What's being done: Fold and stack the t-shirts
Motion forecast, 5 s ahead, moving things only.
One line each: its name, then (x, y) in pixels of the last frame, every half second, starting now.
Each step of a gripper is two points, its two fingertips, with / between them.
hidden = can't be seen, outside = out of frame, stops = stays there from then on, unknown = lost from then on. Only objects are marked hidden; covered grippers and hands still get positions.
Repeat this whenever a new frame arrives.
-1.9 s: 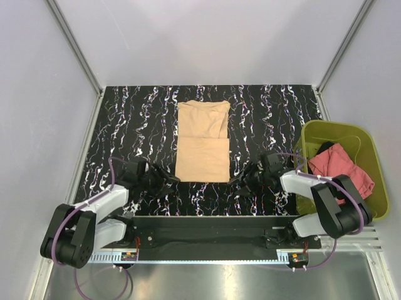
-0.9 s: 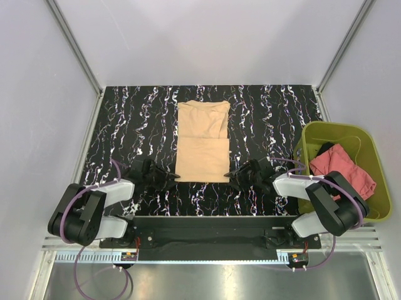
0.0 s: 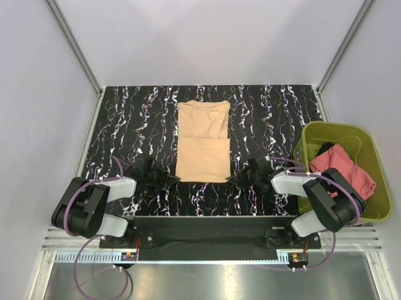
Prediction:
tan t-shirt: (203, 142) (205, 153) (207, 165) (207, 164) (206, 160) (206, 155) (208, 149) (208, 145) (211, 143) stops
robot's left gripper: (179, 179)/(179, 179) (176, 185)/(176, 185) (173, 197)/(173, 197) (170, 182)/(170, 182) (176, 159)/(176, 159) (179, 132)/(179, 132) (183, 125)/(183, 125) (181, 122)/(181, 122) (172, 111)/(177, 107) (189, 125)/(194, 122) (194, 124)/(200, 121)
robot's right gripper: (228, 180)/(228, 180) (232, 190)/(232, 190) (232, 205)/(232, 205) (228, 196)/(228, 196) (232, 165)/(232, 165) (235, 141)/(235, 141) (237, 132)/(237, 132) (235, 129)/(235, 129) (241, 112)/(249, 120) (239, 126)/(243, 130) (235, 120)/(236, 122)

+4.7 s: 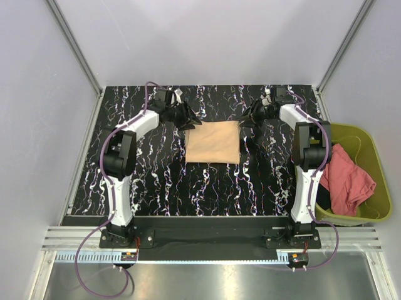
tan t-shirt: (213, 142) (213, 142) (209, 141) (209, 141) (207, 143) stops
robot's left gripper: (195, 127)/(201, 123) (196, 129)/(201, 126) (187, 132)/(192, 129) (196, 139)/(201, 137) (187, 158)/(192, 156) (202, 156)/(207, 153) (200, 151)/(205, 148) (188, 144)/(191, 141) (176, 137)/(186, 131) (172, 132)/(185, 127) (180, 133)/(191, 129)
robot's right gripper: (236, 121)/(240, 125) (230, 122)/(231, 123) (232, 116)/(234, 119) (215, 120)/(219, 124) (219, 153)/(220, 154) (217, 151)/(218, 153) (223, 144)/(224, 146) (223, 126)/(225, 129) (233, 118)/(236, 125) (238, 126)/(243, 134) (241, 140)/(246, 147)

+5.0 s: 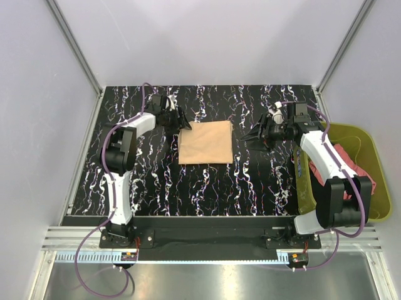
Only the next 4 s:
tan t-shirt: (206, 142) (186, 137) (161, 131) (140, 118) (129, 110) (126, 105) stops
robot's left gripper: (180, 133)/(191, 129) (182, 132)/(182, 132) (143, 127)/(143, 127) (122, 104)/(122, 104) (110, 96)/(110, 96) (105, 92)/(105, 92) (97, 97)/(108, 91) (102, 101)/(121, 93) (167, 155)/(184, 151)
robot's right gripper: (241, 140)/(246, 147) (242, 146)/(247, 153) (240, 152)/(246, 158) (240, 152)/(246, 159) (237, 143)/(243, 150) (237, 139)/(242, 146) (236, 138)/(242, 144) (240, 147)/(246, 154) (242, 160)/(254, 169)

